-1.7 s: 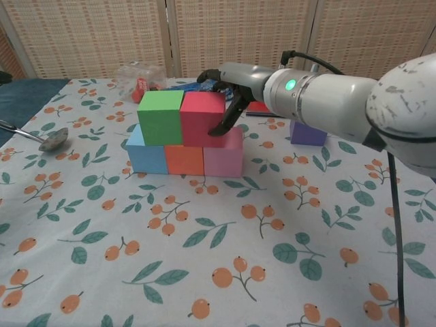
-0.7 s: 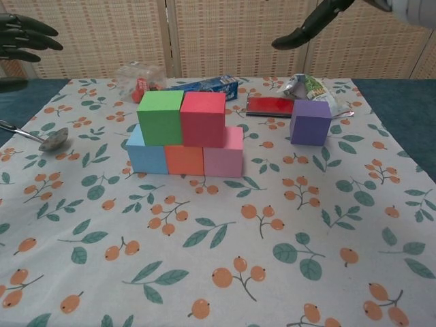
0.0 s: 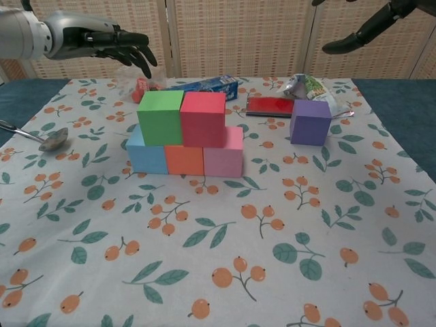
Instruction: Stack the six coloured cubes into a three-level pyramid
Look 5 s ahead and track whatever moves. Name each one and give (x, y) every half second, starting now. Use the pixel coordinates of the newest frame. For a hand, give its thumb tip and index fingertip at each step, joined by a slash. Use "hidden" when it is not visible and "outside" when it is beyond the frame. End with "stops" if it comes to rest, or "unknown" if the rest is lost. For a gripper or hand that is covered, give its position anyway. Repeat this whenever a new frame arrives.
purple cube: (311, 122) (311, 122) (311, 122) (311, 122) (311, 122) (311, 122) (311, 122) (311, 122) (311, 122) (306, 116) (285, 94)
left robot hand: (148, 40)/(157, 65) (169, 56)/(173, 77) (182, 64)/(185, 84) (188, 69)/(190, 90) (188, 70)/(190, 89) (154, 44)/(161, 56) (80, 69)/(96, 55) (26, 105)/(47, 69) (12, 113)/(35, 72) (5, 116)/(29, 73) (5, 127)/(27, 82)
right robot hand: (323, 48)/(313, 4) (329, 54)/(318, 11) (333, 54)/(322, 12) (335, 53)/(325, 12) (337, 53)/(327, 12) (354, 76)/(339, 24) (354, 107)/(336, 54) (333, 126)/(314, 84) (313, 132)/(295, 98) (310, 125)/(294, 92) (292, 103)/(274, 67)

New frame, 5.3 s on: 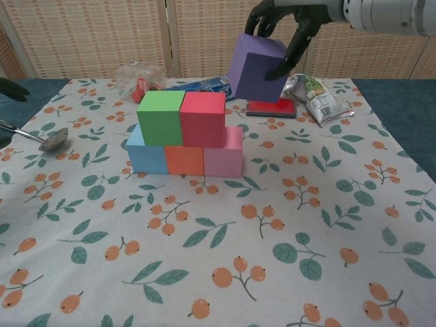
purple cube: (259, 68) (216, 63) (184, 78) (178, 80) (178, 80) (178, 81) (176, 76) stops
left robot hand: (12, 140)/(29, 93) (6, 143)/(25, 96) (0, 143)/(19, 94) (0, 141)/(17, 92) (0, 139)/(13, 90) (0, 138)/(10, 89) (0, 138)/(10, 88) (0, 138)/(10, 89) stops
right robot hand: (266, 78)/(246, 35) (219, 71)/(202, 29) (188, 85)/(171, 43) (191, 81)/(165, 27) (195, 87)/(165, 42) (196, 94)/(170, 52) (192, 90)/(170, 47) (189, 94)/(171, 50) stops

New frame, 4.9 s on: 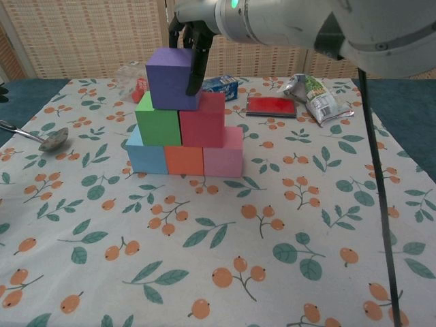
left robot hand: (0, 140)/(8, 91) (0, 140)/(8, 93) (0, 139)/(6, 91) (0, 138)/(10, 89) (12, 147)/(29, 103) (55, 157)/(74, 127) (89, 156)/(104, 141) (106, 167)/(118, 149) (114, 169)/(124, 151) (121, 171)/(128, 153) (123, 172)/(127, 153)
right robot hand: (189, 94)/(172, 50) (190, 94)/(174, 50) (193, 97)/(171, 44) (192, 95)/(168, 37) (233, 75)/(216, 18) (306, 105)/(280, 50) (288, 138)/(285, 119) (262, 158)/(263, 141) (246, 160)/(249, 143) (237, 161)/(241, 144) (235, 161)/(240, 144)

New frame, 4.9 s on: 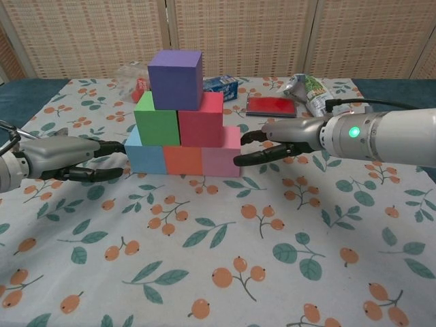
left robot hand: (123, 172)/(127, 153) (120, 172)/(127, 154) (121, 172)/(128, 154) (109, 162)/(119, 144) (97, 131)/(111, 114) (116, 137)/(129, 120) (125, 142)/(136, 124) (129, 145)/(138, 126) (134, 146)/(140, 125) (129, 147)/(137, 128) (114, 150)/(126, 132)
right robot hand: (234, 161)/(240, 144) (239, 164)/(243, 147) (238, 164)/(242, 147) (241, 151)/(244, 134) (236, 121)/(240, 105) (221, 129)/(228, 112) (215, 132)/(223, 116) (217, 132)/(224, 116) (217, 132)/(224, 116) (218, 136)/(225, 118) (234, 139)/(240, 123)

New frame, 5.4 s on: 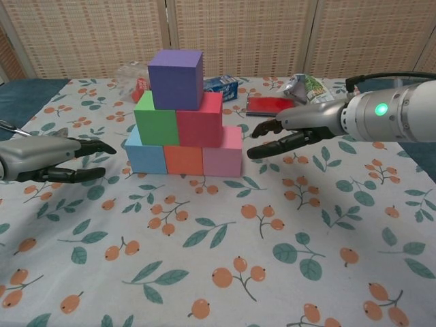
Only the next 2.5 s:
left robot hand: (106, 172)/(116, 153) (119, 176)/(128, 157) (123, 175)/(130, 157) (76, 154)/(86, 130) (39, 138)/(50, 108) outside
right robot hand: (247, 154)/(251, 136) (236, 164)/(243, 146) (232, 164)/(240, 146) (273, 146)/(273, 116) (307, 131)/(300, 91) outside

